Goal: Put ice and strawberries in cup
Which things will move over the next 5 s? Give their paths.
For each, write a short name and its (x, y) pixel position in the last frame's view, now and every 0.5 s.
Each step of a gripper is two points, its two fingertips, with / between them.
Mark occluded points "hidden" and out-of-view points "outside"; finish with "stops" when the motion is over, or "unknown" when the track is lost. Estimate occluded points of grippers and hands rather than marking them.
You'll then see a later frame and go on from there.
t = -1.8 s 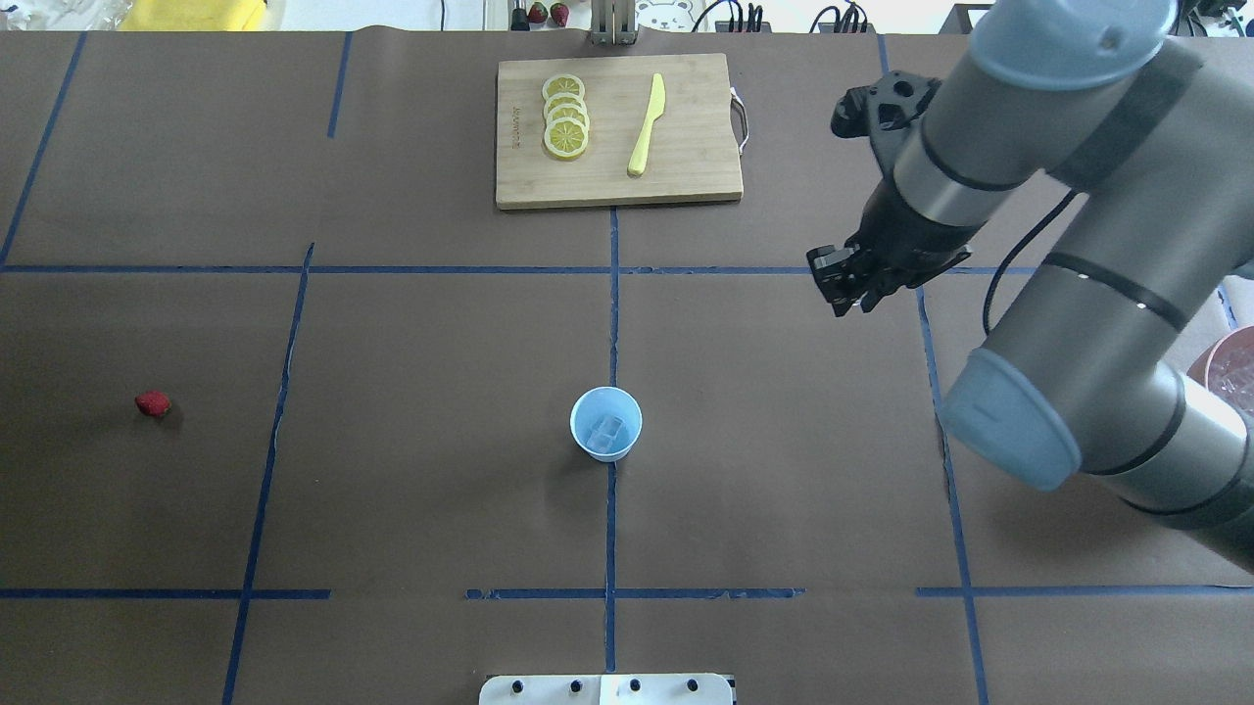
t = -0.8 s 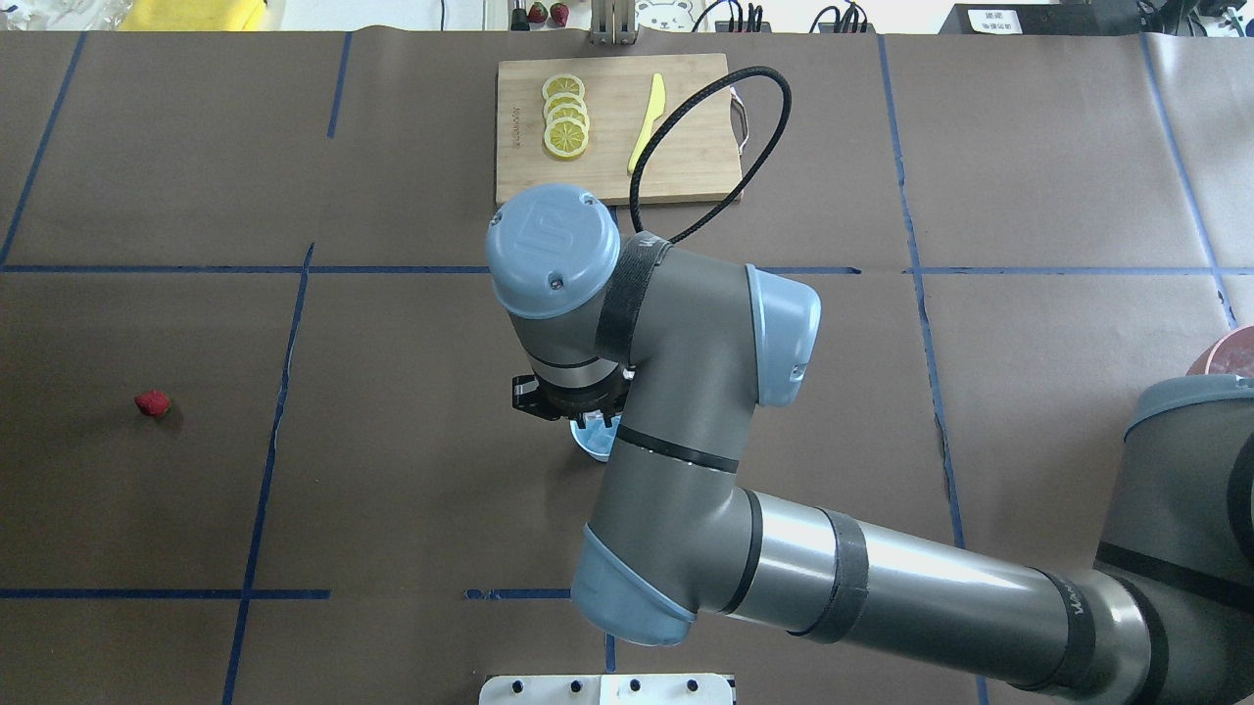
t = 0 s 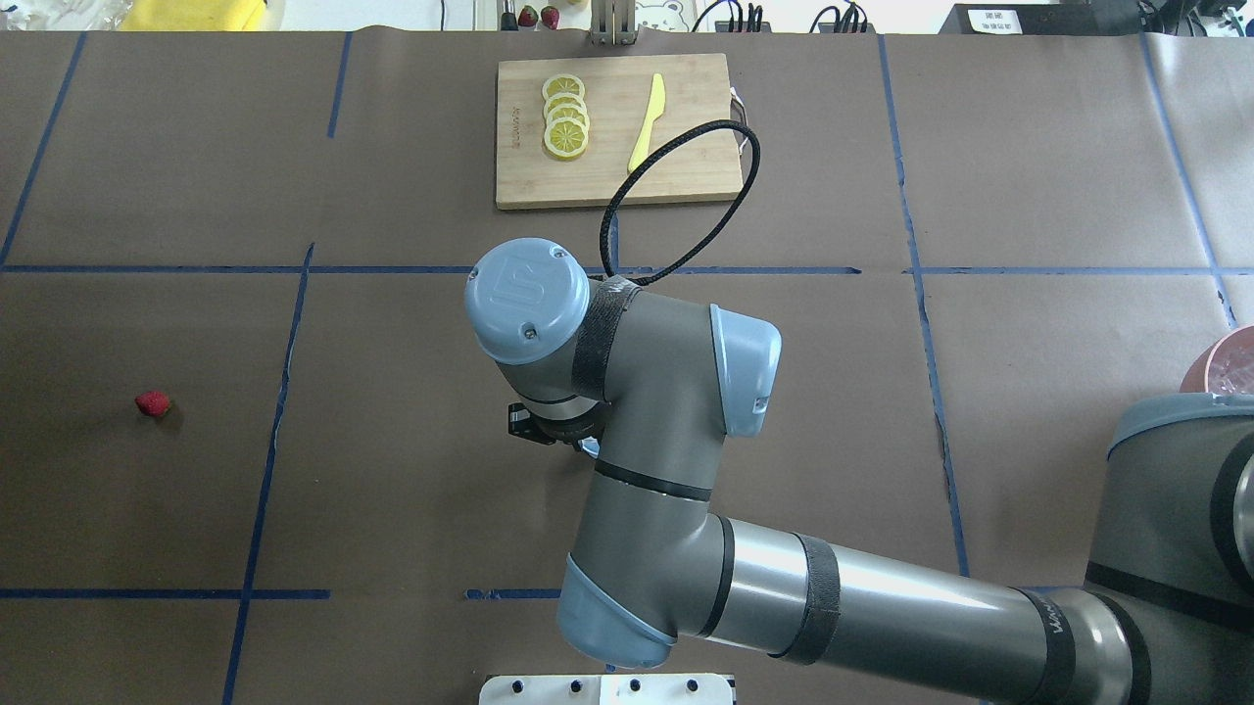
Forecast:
robot's left gripper: outside outside outside outside outside outside outside (29, 314)/(113, 309) (105, 351)/(182, 348) (103, 363)/(178, 359) (119, 382)/(193, 376)
robot's right gripper: (583, 441)/(603, 439) (587, 439)/(606, 437) (565, 434)/(626, 429) (560, 420)/(642, 415) (595, 370)/(681, 368) (690, 310)/(779, 309) (833, 249)/(925, 242) (1017, 204)/(1108, 188) (1182, 206)/outside (1242, 213)/outside (1248, 216)/outside

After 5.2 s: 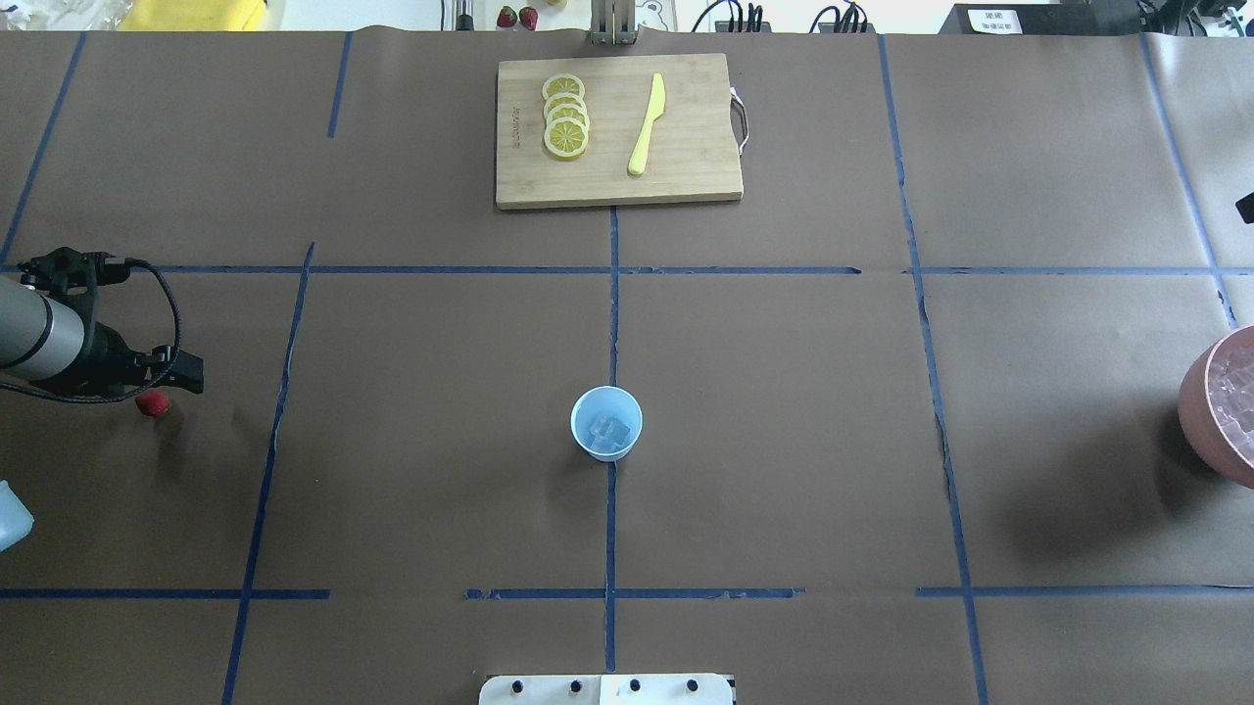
red strawberry: (153, 403) hidden hidden (153, 403) (153, 403) hidden hidden (307, 344) (470, 388) hidden hidden
robot's left gripper: (124, 393)/(198, 387) (99, 416)/(172, 410) (112, 412)/(183, 406) (120, 409)/(188, 403) (123, 409)/(183, 405) (141, 410)/(165, 407) (157, 382)/(183, 379) (305, 348)/(334, 342) (479, 398)/(506, 391) (569, 417)/(595, 411) (581, 424)/(607, 418)
robot's right gripper: (1249, 216)/outside (1247, 214)/outside (1247, 212)/outside (1247, 212)/outside (1247, 212)/outside (1247, 211)/outside (1250, 214)/outside outside outside stops

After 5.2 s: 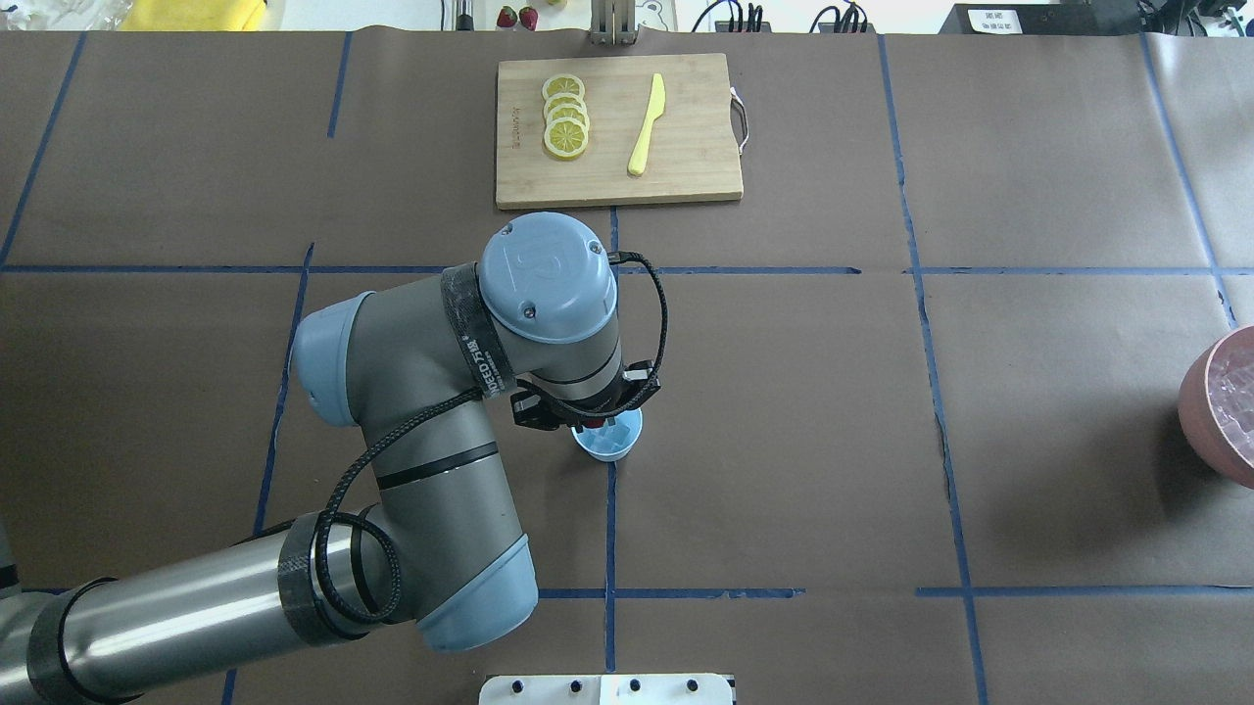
robot's left gripper: (581, 425)/(607, 419) (576, 426)/(614, 417) (551, 427)/(633, 408) (449, 369)/(533, 352) (253, 265)/(342, 265) (32, 185)/(125, 199) outside outside outside outside outside

